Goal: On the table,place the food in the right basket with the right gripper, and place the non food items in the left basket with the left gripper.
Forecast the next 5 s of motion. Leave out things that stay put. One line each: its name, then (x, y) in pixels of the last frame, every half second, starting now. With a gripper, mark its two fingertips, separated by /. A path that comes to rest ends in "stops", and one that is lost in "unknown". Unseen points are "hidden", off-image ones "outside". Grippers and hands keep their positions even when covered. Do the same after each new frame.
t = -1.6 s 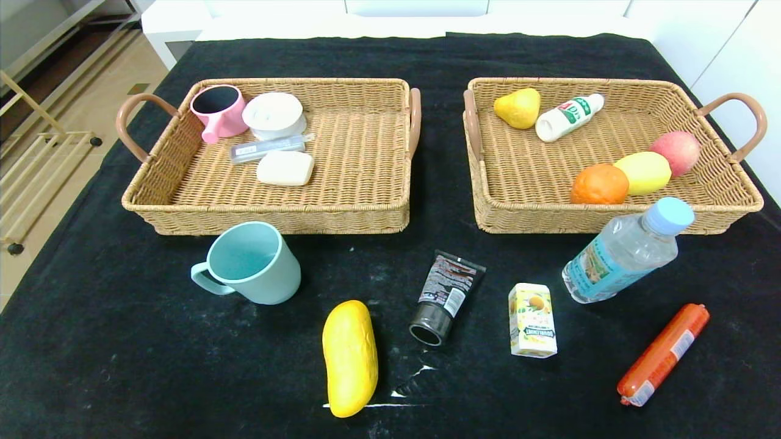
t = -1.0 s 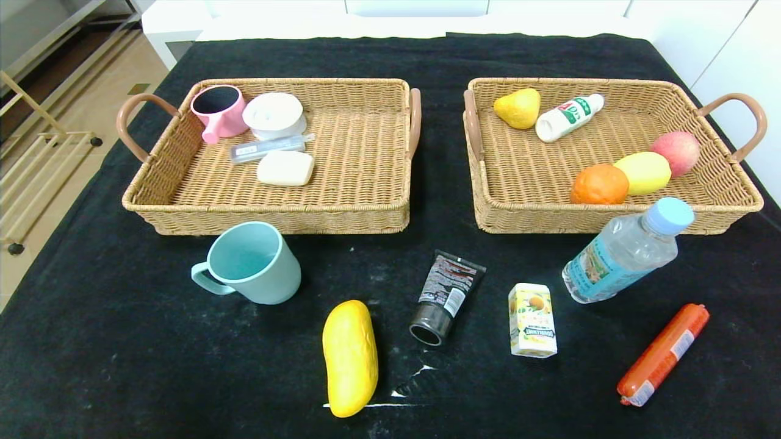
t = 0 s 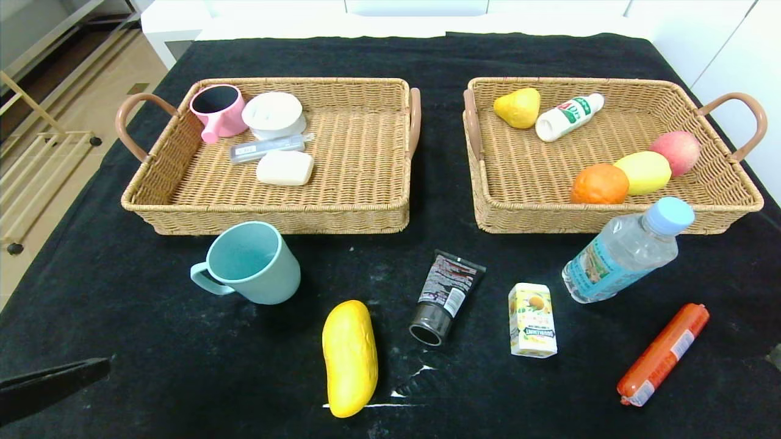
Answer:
clear water bottle with blue cap: (625, 252) (625, 252) (625, 252) (625, 252) (625, 252) (625, 252) (625, 252) (626, 251) (626, 251) (627, 250) (649, 227)
robot's left gripper: (100, 371)/outside (196, 302)/(231, 376) (226, 302)/(269, 373) (233, 308)/(277, 380) (227, 305)/(274, 374) (224, 304)/(271, 373) (224, 305)/(271, 375) (225, 307)/(272, 377) (225, 308)/(272, 379) stops
robot's right gripper: outside (695, 348)/(750, 316) (663, 361)/(717, 326) (638, 337)/(702, 308) (600, 293)/(671, 277) (603, 258)/(676, 251) (594, 243)/(666, 240) (602, 238)/(651, 236) (603, 240)/(645, 238) (602, 241)/(643, 239) (612, 231)/(655, 228)

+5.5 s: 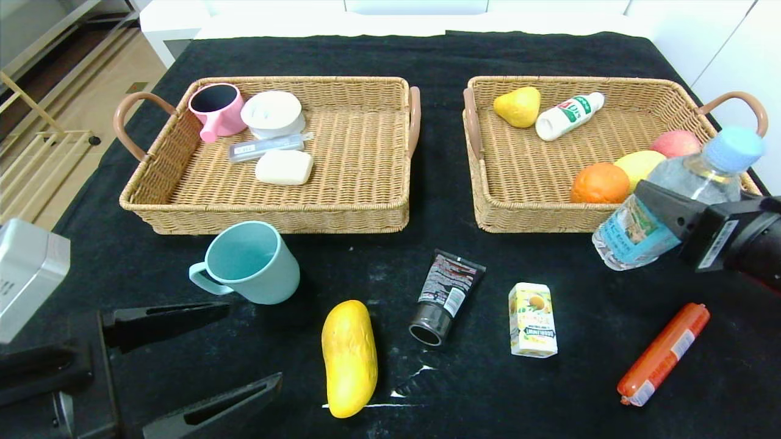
clear water bottle with blue cap: (672, 202) (649, 128) (585, 102) (569, 113) (559, 129) (553, 134) (548, 137) stops
robot's right gripper: (642, 192)/(690, 189) (632, 117)/(680, 118) (567, 87)/(610, 89) (551, 98)/(590, 100) (541, 117)/(577, 118) (539, 121)/(575, 121) (532, 121)/(581, 122) (539, 135)/(599, 133) (567, 188)/(637, 177) (553, 275)/(624, 262) (531, 311)/(601, 293)

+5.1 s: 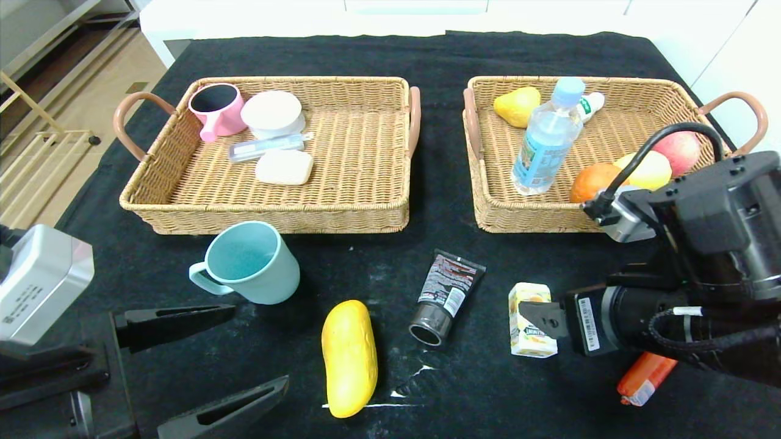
small juice carton: (532, 321) (532, 321) (532, 321) (532, 321) (532, 321) (533, 320) (534, 320) (534, 320) (546, 316) (599, 287) (650, 214)
robot's right gripper: (528, 308)/(599, 293) (513, 314)/(584, 298) (505, 315)/(576, 298) (505, 313)/(576, 298) (502, 316)/(572, 302) (501, 318)/(571, 304) (518, 315)/(550, 309) (517, 317)/(548, 311) (523, 314)/(555, 308) (569, 291)/(605, 285) (630, 215)/(669, 213)

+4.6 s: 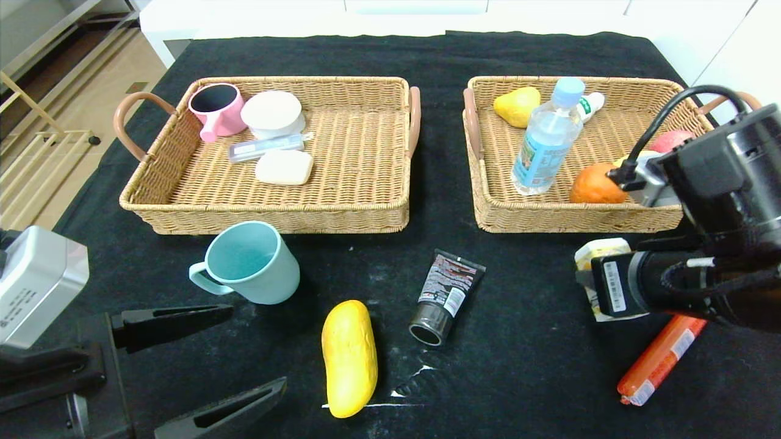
small juice carton: (611, 280) (659, 197) (661, 148) (652, 116) (642, 118) (615, 138) (593, 156) stops
robot's right gripper: (581, 280)/(617, 275) (636, 200)/(675, 200) (639, 141)/(677, 145) (628, 109)/(663, 114) (618, 112)/(651, 117) (614, 116)/(654, 122) (605, 118)/(664, 126) (606, 135)/(679, 140) (622, 173)/(704, 186) (646, 224)/(729, 261) (651, 276)/(731, 326)

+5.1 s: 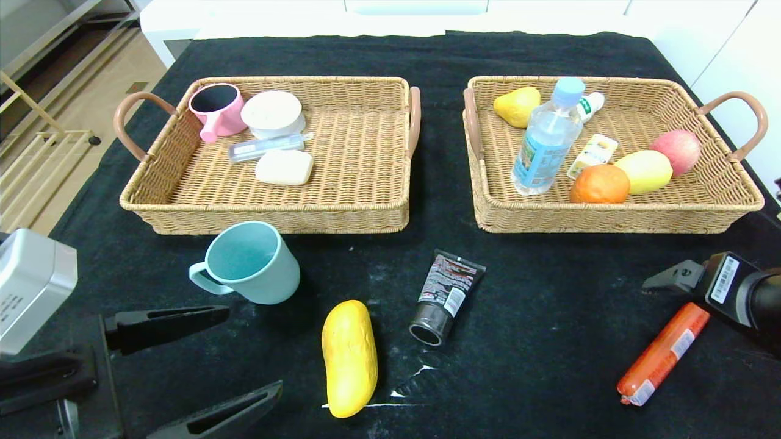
red wrapped sausage: (664, 355) (664, 355) (664, 355) (662, 354) (658, 352) (657, 354) (655, 355) (679, 339) (692, 273) (693, 202) (672, 138)
robot's right gripper: (651, 284)/(730, 334) (649, 314)/(728, 367) (626, 317)/(699, 367) (631, 326)/(684, 361) (647, 337)/(665, 350) (647, 340)/(666, 353) (647, 340)/(666, 353) (668, 332)/(688, 345) (684, 265)/(703, 277) (680, 201)/(699, 211) (664, 136)/(681, 145)

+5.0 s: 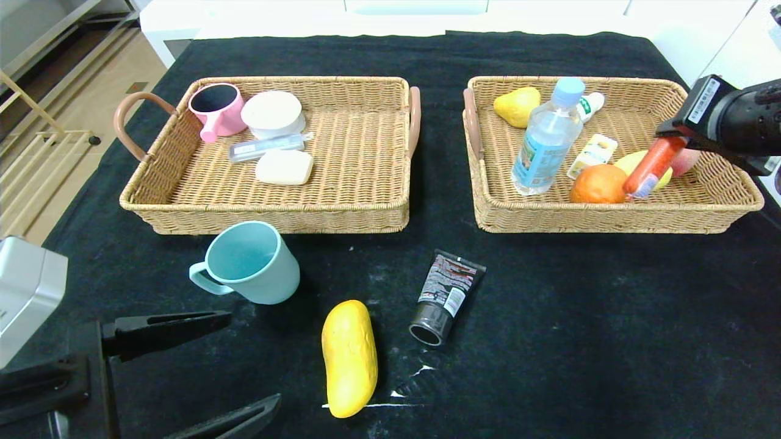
red wrapped sausage: (672, 138) (650, 111) (630, 109) (616, 123) (576, 159) (571, 163) stops
robot's left gripper: (228, 321)/(271, 404) (229, 322)/(272, 405) (230, 322)/(273, 404) (229, 322)/(272, 404) (229, 322)/(272, 404) (224, 311)/(268, 393) (223, 311)/(267, 393) (223, 311)/(267, 394) (221, 312)/(267, 395) (210, 303)/(264, 374) (177, 288)/(243, 351)
robot's right gripper: (664, 136)/(681, 145) (641, 106)/(655, 116) (622, 103)/(636, 112) (610, 112)/(628, 123) (588, 110)/(629, 131) (587, 135)/(642, 153) (589, 178)/(652, 185) (593, 248)/(650, 232) (555, 359)/(595, 291) (546, 388)/(577, 309) (556, 389)/(587, 313)

